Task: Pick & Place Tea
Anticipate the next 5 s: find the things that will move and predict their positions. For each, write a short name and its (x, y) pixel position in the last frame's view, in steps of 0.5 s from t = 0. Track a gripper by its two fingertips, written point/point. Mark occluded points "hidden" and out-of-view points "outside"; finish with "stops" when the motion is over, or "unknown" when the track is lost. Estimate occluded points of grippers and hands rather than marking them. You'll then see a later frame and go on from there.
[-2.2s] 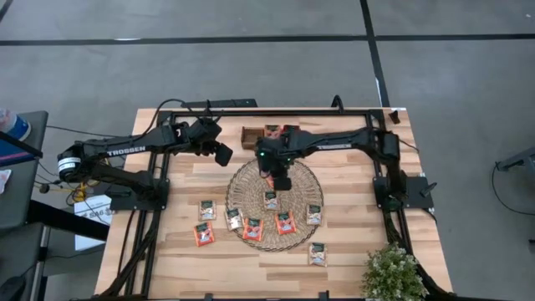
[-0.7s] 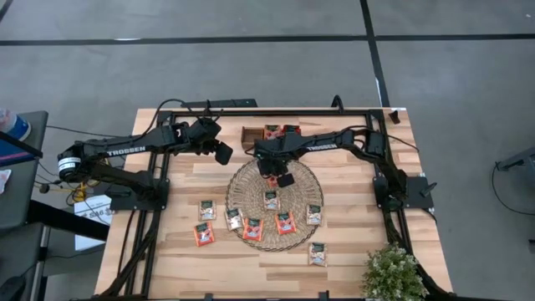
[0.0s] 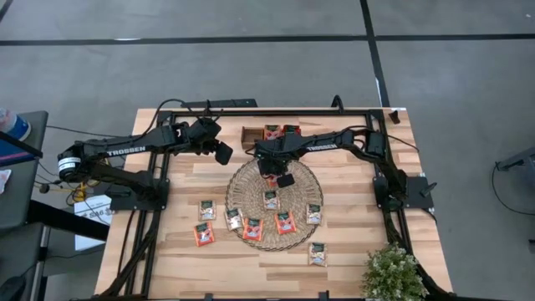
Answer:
orange tea bag: (273, 178) (273, 178) (273, 176) (275, 173) (275, 172) (275, 172) (275, 172) (277, 172) (278, 171) (278, 168) (276, 148)
robot's right gripper: (274, 169)/(274, 168) (274, 168)/(274, 168) (275, 165)/(275, 165) (275, 161)/(275, 161) (273, 164)/(273, 162) (276, 166)/(275, 160) (275, 168)/(274, 162) (278, 167)/(277, 161) (278, 165)/(278, 164) (278, 162)/(278, 162) (276, 151)/(276, 151)

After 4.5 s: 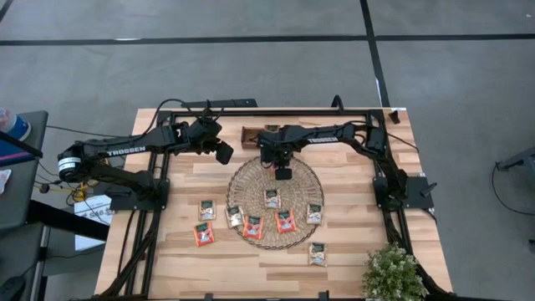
orange tea bag: (278, 168) (276, 148) hidden hidden hidden hidden hidden hidden hidden (273, 134) (273, 134)
robot's left gripper: (221, 140)/(230, 146) (217, 140)/(225, 147) (208, 140)/(217, 146) (211, 137)/(221, 143) (213, 136)/(222, 142) (213, 136)/(222, 142) (213, 136)/(223, 142) (213, 136)/(223, 142) (213, 136)/(223, 142) (215, 141)/(224, 147) (220, 156)/(227, 163)
robot's right gripper: (278, 162)/(278, 162) (276, 151)/(276, 151) (272, 121)/(272, 121) (275, 121)/(275, 121) (275, 123)/(275, 123) (273, 125)/(273, 125) (273, 125)/(273, 125) (273, 125)/(273, 125) (273, 126)/(274, 122) (287, 128)/(287, 124) (311, 154)/(311, 149)

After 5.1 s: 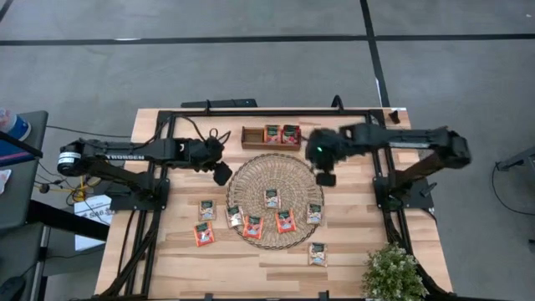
orange tea bag: (285, 221) (285, 221) (285, 221) (285, 221) (285, 221) (285, 221) (286, 220) (286, 218) (286, 213) (287, 207) hidden
orange tea bag: (252, 227) (252, 227) (252, 227) (252, 227) (252, 227) (254, 226) (255, 224) (257, 223) (260, 220) stops
beige tea bag: (314, 213) (314, 213) (314, 213) (314, 213) (314, 213) (315, 212) (316, 210) (317, 209) (318, 205) stops
robot's left gripper: (221, 158)/(228, 166) (225, 163)/(232, 171) (217, 165)/(224, 173) (217, 175)/(223, 183) (218, 175)/(224, 183) (218, 175)/(224, 184) (219, 175)/(224, 184) stops
robot's right gripper: (313, 166)/(313, 161) (294, 198)/(293, 194) (289, 209)/(288, 205) (291, 216)/(289, 212) (285, 215)/(284, 211) (285, 215)/(284, 211) (286, 212)/(286, 211) (287, 208)/(287, 208) (289, 199)/(289, 199) (296, 194)/(296, 194) (288, 163)/(288, 163)

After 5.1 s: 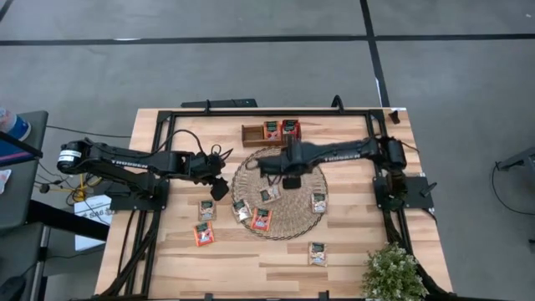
orange tea bag: hidden hidden hidden (289, 178) (289, 177) (290, 176) (290, 174) (284, 160) (277, 145) (272, 132) hidden
robot's right gripper: (288, 158)/(288, 158) (286, 173)/(286, 173) (286, 176)/(286, 170) (288, 172)/(288, 164) (288, 173)/(287, 166) (292, 176)/(291, 171) (291, 173)/(291, 173) (288, 160)/(288, 160) (271, 124)/(271, 124) (270, 113)/(270, 113) (272, 117)/(272, 117)

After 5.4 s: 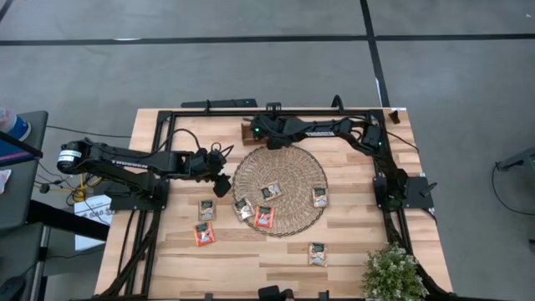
robot's left gripper: (225, 168)/(231, 177) (225, 168)/(231, 177) (225, 168)/(231, 177) (226, 170)/(232, 178) (226, 174)/(232, 183) (239, 180)/(244, 188) (258, 186)/(262, 197) (260, 201)/(262, 212) stops
robot's right gripper: (270, 120)/(270, 120) (269, 124)/(269, 124) (271, 125)/(271, 120) (286, 114)/(288, 109) (319, 135)/(322, 129) (326, 179)/(329, 174) (320, 196)/(322, 191) stops

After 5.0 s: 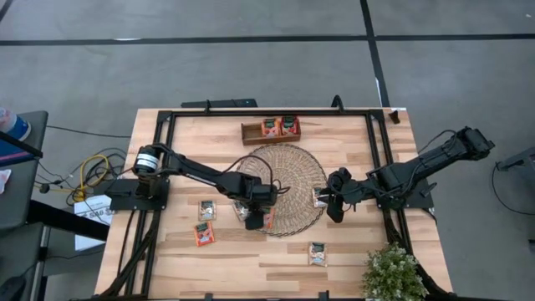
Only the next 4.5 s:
orange tea bag: (264, 217) (264, 217) (263, 217) (263, 216) (263, 216) hidden hidden (298, 181) stops
robot's left gripper: (261, 203)/(261, 215) (260, 203)/(261, 214) (260, 204)/(260, 214) (260, 206)/(260, 213) (261, 207)/(262, 210) (261, 208)/(261, 208) (276, 189)/(276, 189) (285, 182)/(285, 182) (292, 180)/(292, 180) (292, 179)/(292, 179)
robot's right gripper: (318, 199)/(319, 194) (317, 199)/(319, 194) (317, 199)/(319, 194) (317, 199)/(319, 194) (317, 199)/(319, 194) (317, 199)/(319, 194) (311, 199)/(312, 194) (303, 185)/(305, 175) (302, 178)/(304, 170) (301, 178)/(302, 173)

